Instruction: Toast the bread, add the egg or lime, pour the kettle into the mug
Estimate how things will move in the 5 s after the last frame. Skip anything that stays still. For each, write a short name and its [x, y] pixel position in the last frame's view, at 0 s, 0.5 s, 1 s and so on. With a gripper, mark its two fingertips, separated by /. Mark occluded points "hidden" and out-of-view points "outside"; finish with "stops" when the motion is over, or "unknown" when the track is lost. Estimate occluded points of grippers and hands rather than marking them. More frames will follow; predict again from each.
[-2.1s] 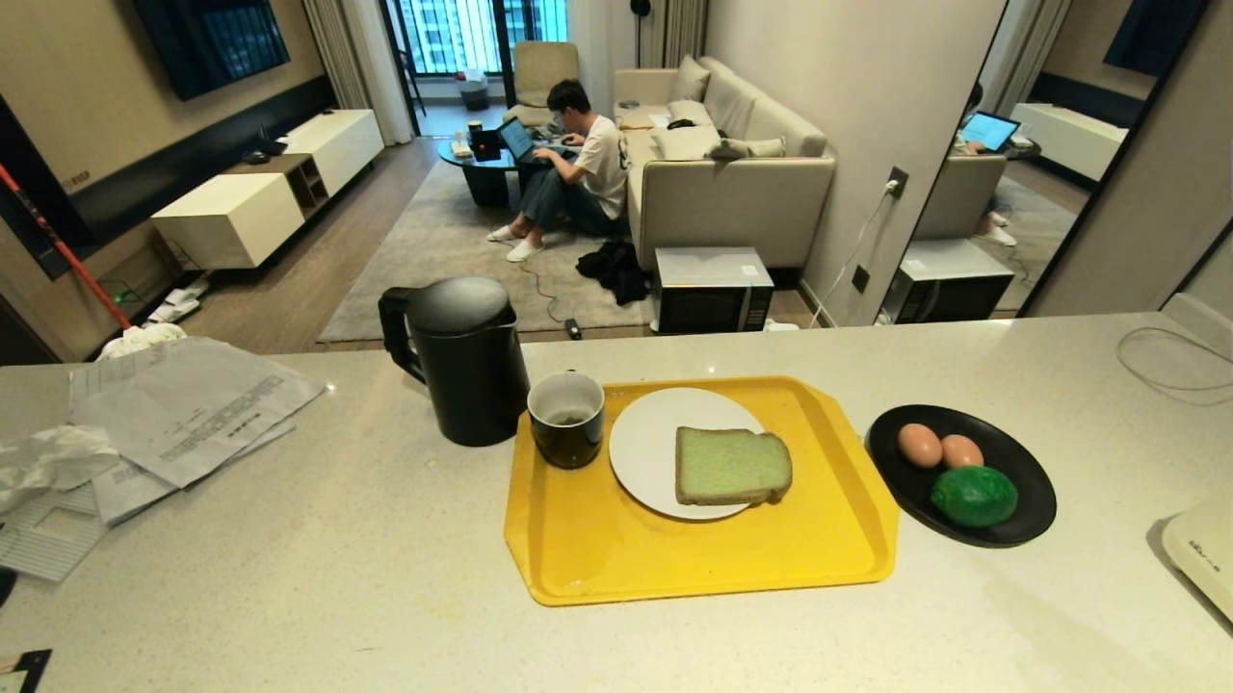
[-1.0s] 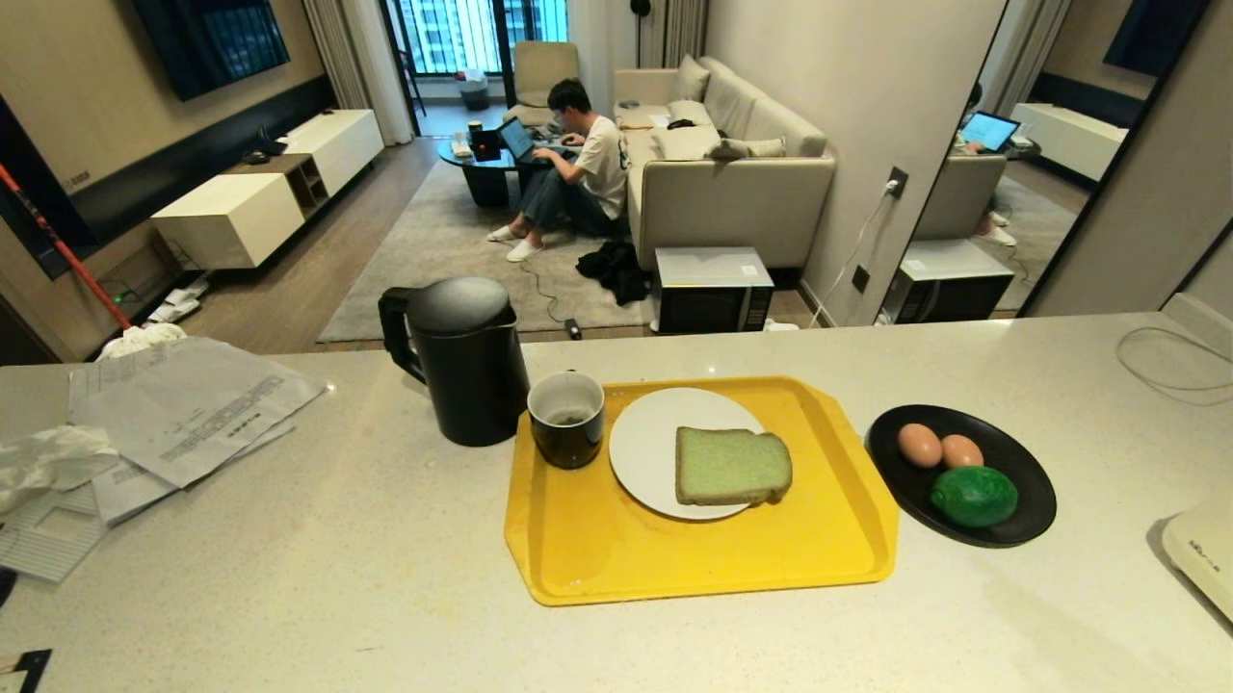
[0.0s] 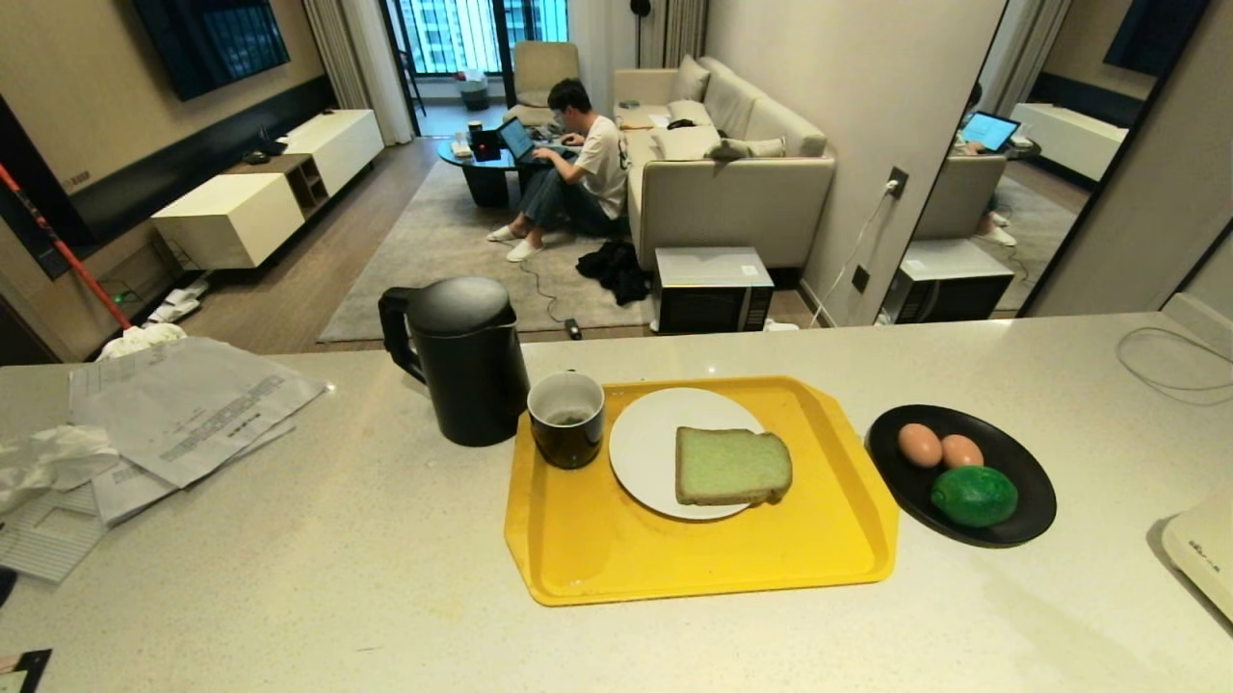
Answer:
robot's right gripper: outside outside outside outside outside [1080, 347]/[1082, 348] [1004, 349]/[1032, 381] [911, 393]/[964, 444] [818, 402]/[879, 453] [792, 420]/[842, 463] [792, 455]/[841, 494]

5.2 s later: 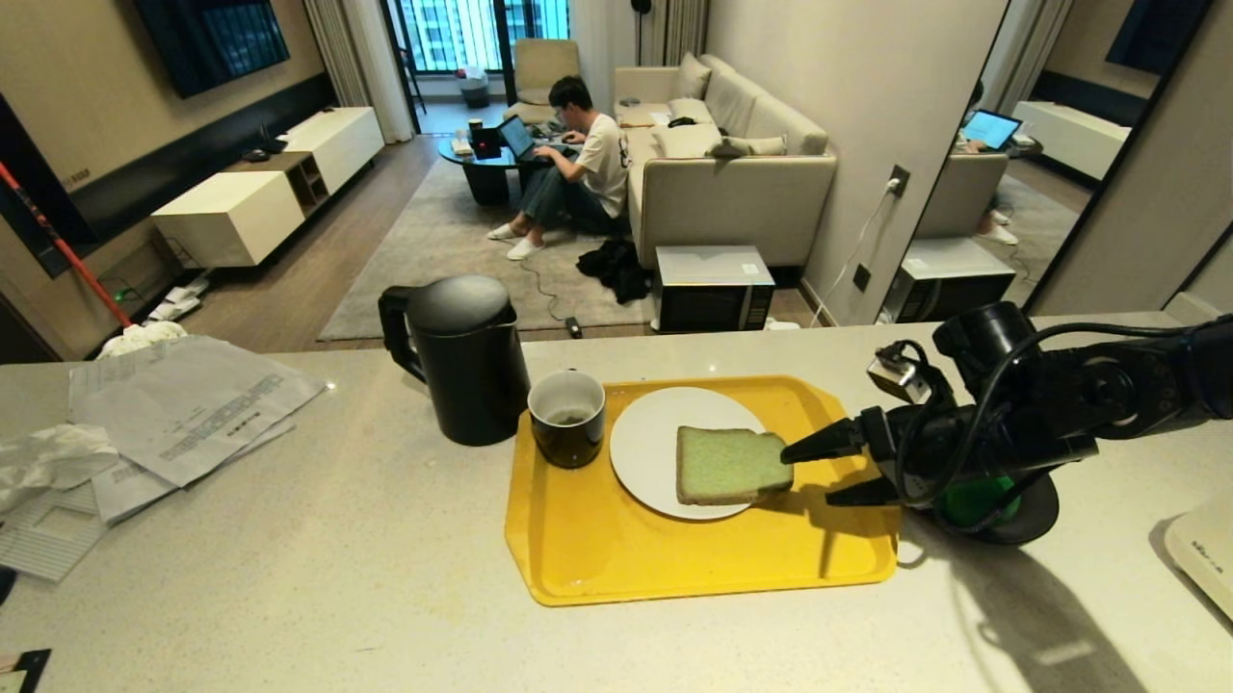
green bread slice: [732, 466] [732, 466] [732, 466] [732, 466] [731, 466] [743, 449] [772, 413] [852, 366] [982, 345] [1096, 322] [1115, 341]
robot's right gripper: [785, 456]/[832, 495] [772, 460]/[819, 497] [758, 454]/[804, 490] [741, 451]/[787, 485] [751, 460]/[776, 478] [772, 456]/[774, 458] [803, 409]/[805, 410] [884, 356]/[885, 357] [1041, 341]/[1044, 341] [1168, 339]/[1171, 339] [1174, 345]/[1177, 344]

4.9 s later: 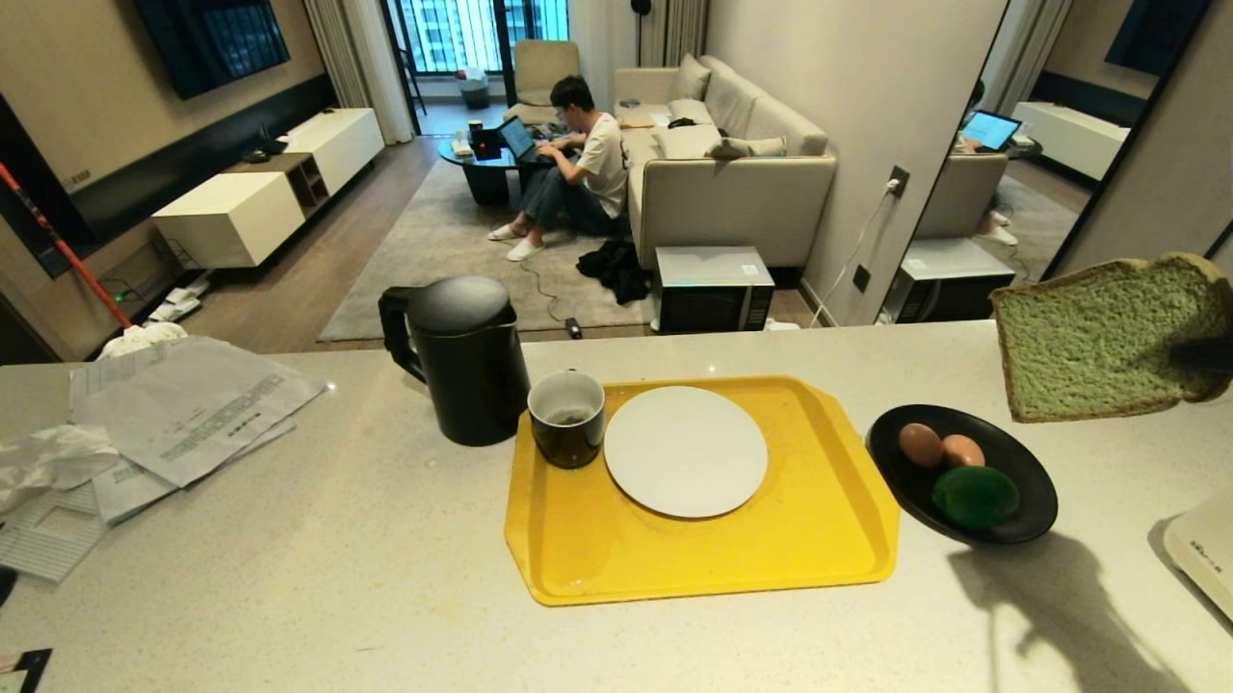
green bread slice: [1115, 339] [1111, 352] [1106, 366] [1103, 366] [1098, 369] stops
robot's right gripper: [1174, 346]/[1178, 345] [1168, 360]/[1172, 360] [1164, 375]/[1167, 374] [1161, 375]/[1164, 374] [1155, 375]/[1158, 374] stops

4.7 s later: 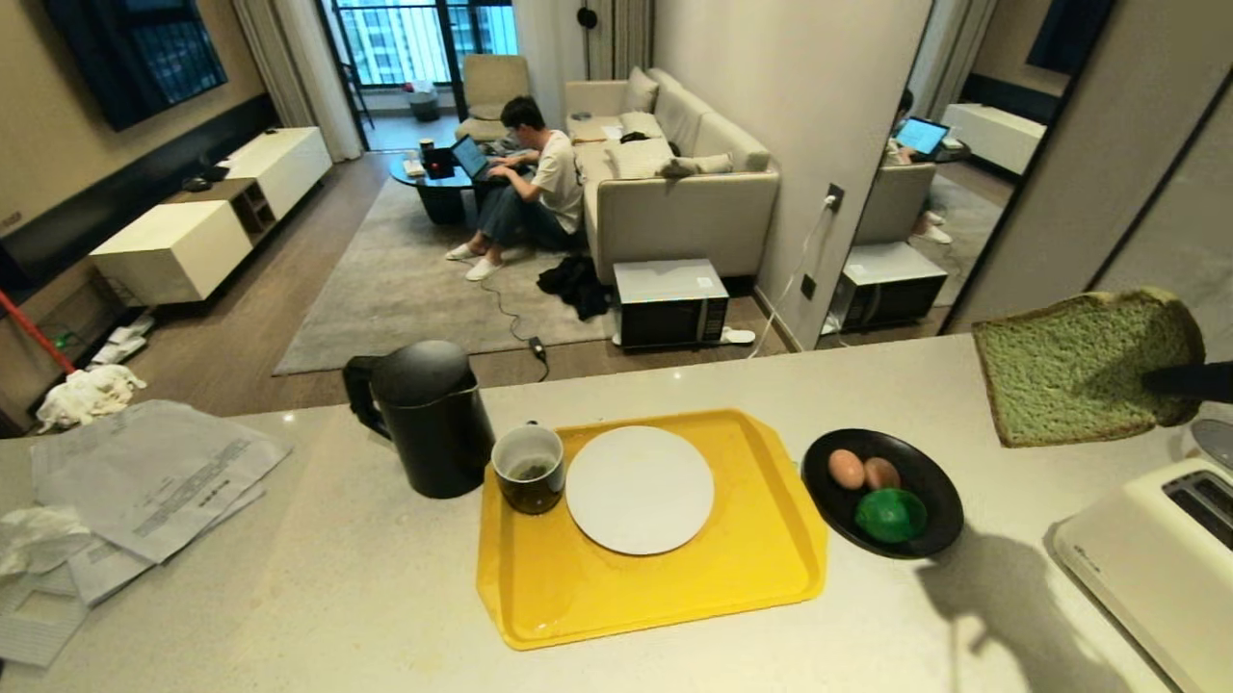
green bread slice: [1088, 368] [1092, 368] [1094, 368] [1095, 368] [1089, 370] [1089, 372] [1053, 351] [990, 296] [948, 243] [927, 250] [900, 258]
black toaster lever: hidden [1133, 514] [965, 453] [798, 393] [797, 395] [802, 411] [811, 427] stops
robot's right gripper: [1150, 375]/[1154, 374] [1150, 375]/[1153, 374] [1150, 375]/[1153, 374] [1149, 374]/[1153, 374] [1148, 376]/[1152, 375] [1146, 379]/[1150, 379] [1115, 369]/[1117, 368] [1040, 287]/[1042, 286] [1007, 217]/[1009, 216] [960, 244]/[961, 242] [952, 250]/[954, 248]

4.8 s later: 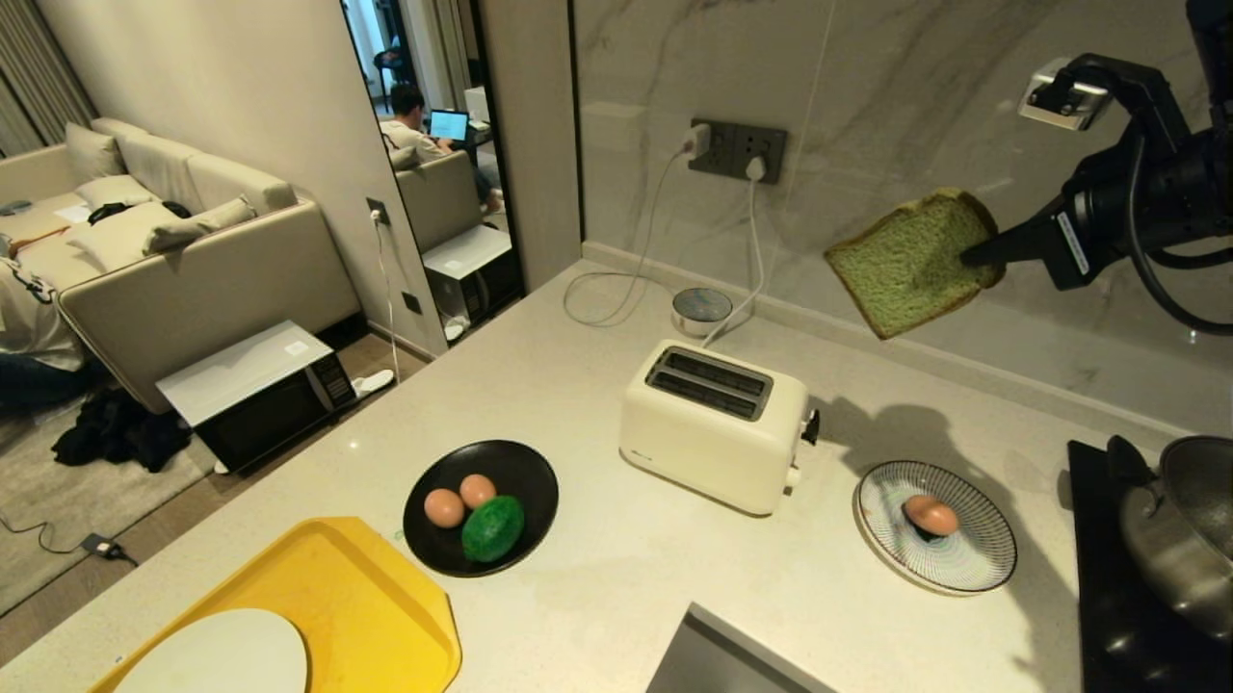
green bread slice: [915, 262] [875, 255] [788, 296] [776, 318] [765, 334] [758, 340] [751, 346] [745, 351] [730, 358] [713, 365] [707, 368]
robot's right gripper: [962, 253]/[964, 252] [920, 246]/[922, 245] [834, 284]/[835, 282] [818, 318]/[820, 316] [803, 316]/[804, 315] [798, 328]/[799, 326] [792, 336]/[792, 334] [788, 345]/[788, 343] [786, 351]/[786, 349] [777, 370]/[794, 337] [779, 373]/[809, 326]

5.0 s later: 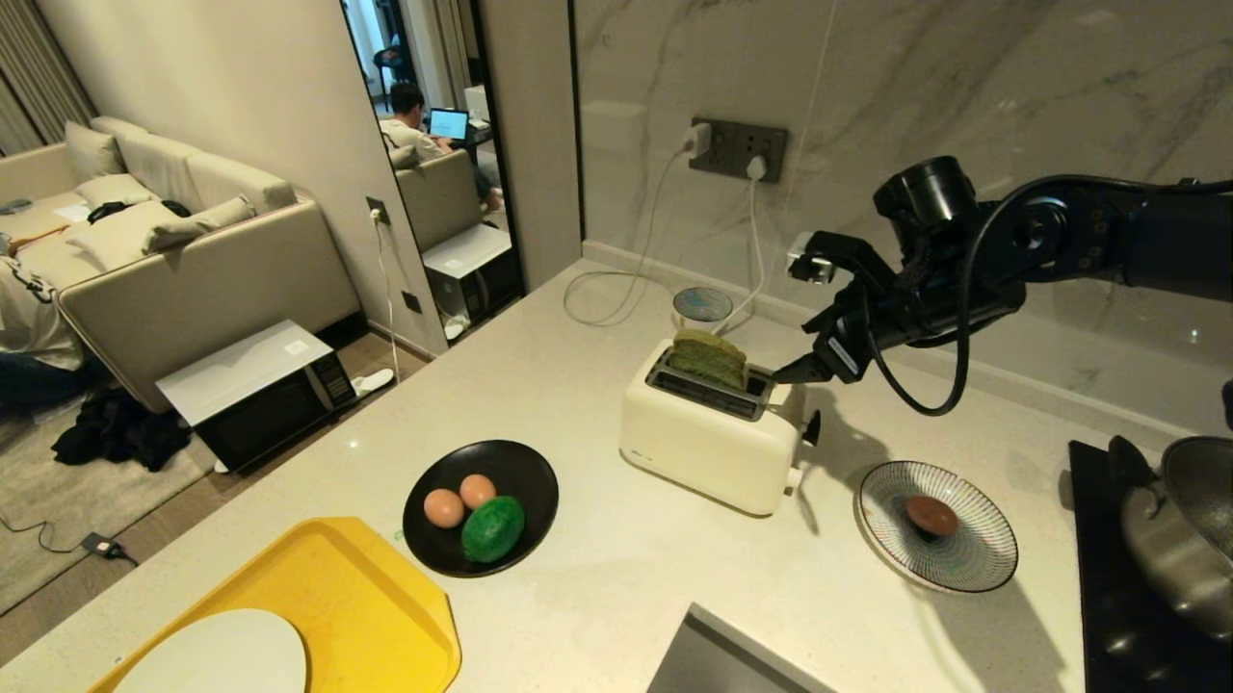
black toaster lever: [811, 427] [811, 427] [811, 427] [811, 427] [811, 427] [811, 427] [811, 428] [809, 432] [806, 438] [802, 450] [801, 451]
robot's right gripper: [779, 373]/[809, 326] [856, 369]/[873, 345] [969, 378]/[970, 377] [920, 440]/[921, 439] [879, 401]/[880, 400] [842, 411]/[842, 410] [813, 413]/[813, 412] [808, 426]/[809, 425] [805, 440]/[806, 439] [804, 450]/[805, 449] [803, 452]/[804, 451]

